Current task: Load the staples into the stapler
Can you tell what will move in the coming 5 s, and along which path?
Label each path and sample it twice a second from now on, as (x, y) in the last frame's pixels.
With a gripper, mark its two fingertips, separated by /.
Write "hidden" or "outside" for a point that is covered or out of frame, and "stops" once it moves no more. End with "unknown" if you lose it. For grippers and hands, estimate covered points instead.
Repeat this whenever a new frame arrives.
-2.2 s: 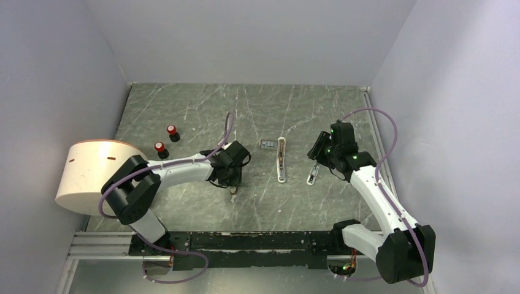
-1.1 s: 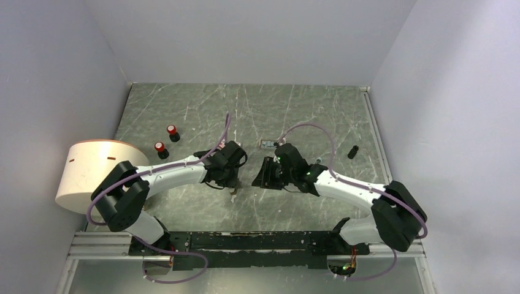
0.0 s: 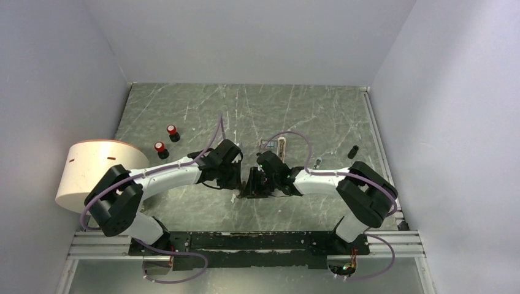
robot's left gripper: (237, 188)/(241, 188) (236, 188)/(239, 188) (236, 186)/(239, 185) (233, 186)/(236, 186) (233, 188)/(236, 188) (236, 188)/(239, 187) (236, 190)/(239, 190) (235, 193)/(238, 192) (236, 192)/(239, 192) (241, 196)/(244, 194) (241, 198)/(243, 197)
robot's right gripper: (242, 196)/(246, 196) (239, 195)/(245, 196) (239, 194)/(243, 195) (245, 196)/(248, 196) (244, 191)/(251, 191) (243, 196)/(248, 196) (252, 187)/(255, 186) (250, 187)/(254, 185) (245, 195)/(254, 188) (246, 197)/(256, 186) (247, 202)/(250, 198)

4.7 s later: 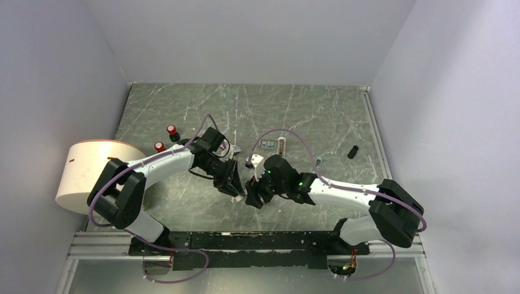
small beige stapler: (242, 193) (241, 193) (240, 192) (239, 186) (237, 182) (231, 177) stops
robot's left gripper: (241, 197)/(244, 195) (238, 200)/(244, 197) (226, 176)/(241, 174) (226, 174)/(241, 172) (234, 173)/(239, 172) (227, 169)/(232, 168) (225, 167)/(230, 167) (222, 168)/(234, 167) (212, 145)/(235, 144) (197, 138)/(221, 137) (199, 146)/(223, 146)
robot's right gripper: (246, 202)/(253, 192) (246, 204)/(248, 201) (244, 204)/(247, 202) (237, 195)/(241, 195) (234, 189)/(238, 189) (236, 181)/(248, 181) (260, 170)/(274, 171) (266, 166)/(280, 168) (260, 149)/(271, 149) (262, 123)/(270, 124) (283, 129)/(287, 128)

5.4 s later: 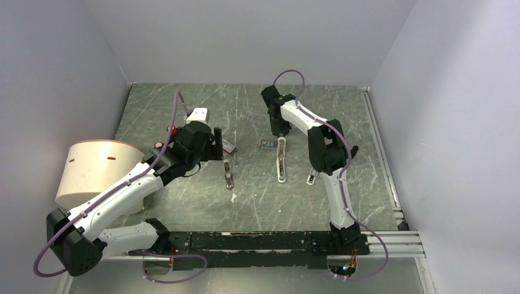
tray of staples: (268, 144) (268, 144) (267, 145) (266, 147) (265, 149) (265, 149) (263, 150) (256, 158) stops
robot's right gripper: (280, 136)/(283, 136) (276, 140)/(279, 139) (272, 142)/(274, 142) (265, 143)/(268, 142) (272, 139)/(275, 138) (271, 143)/(274, 141) (272, 148)/(275, 146) (262, 157)/(266, 155) (255, 149)/(260, 148) (254, 161)/(259, 159) (253, 162)/(259, 160)

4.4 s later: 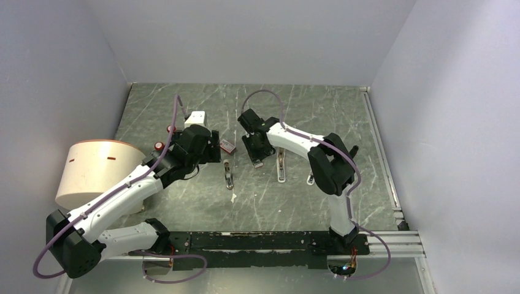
robot's right gripper: (254, 162)/(259, 159) (253, 163)/(259, 160) (255, 162)/(258, 160) (254, 157)/(257, 156) (259, 184)/(263, 182) (255, 191)/(263, 186) (253, 185)/(264, 182) (255, 188)/(265, 186) (260, 190)/(268, 189) (258, 191)/(267, 189) (260, 186)/(265, 185)

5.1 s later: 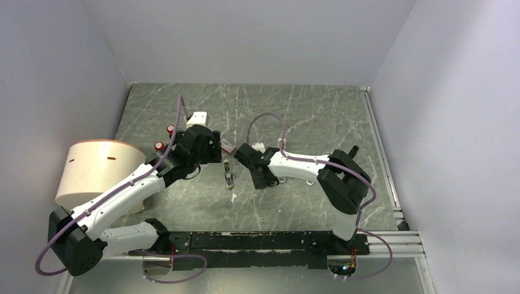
robot's right gripper: (261, 186)/(265, 185) (261, 186)/(264, 185) (265, 171)/(267, 171) (282, 166)/(285, 166) (281, 165)/(284, 165) (281, 167)/(284, 167) (281, 168)/(284, 168) (281, 169)/(284, 169) (280, 170)/(284, 170) (276, 162)/(283, 161) (254, 154)/(263, 151)

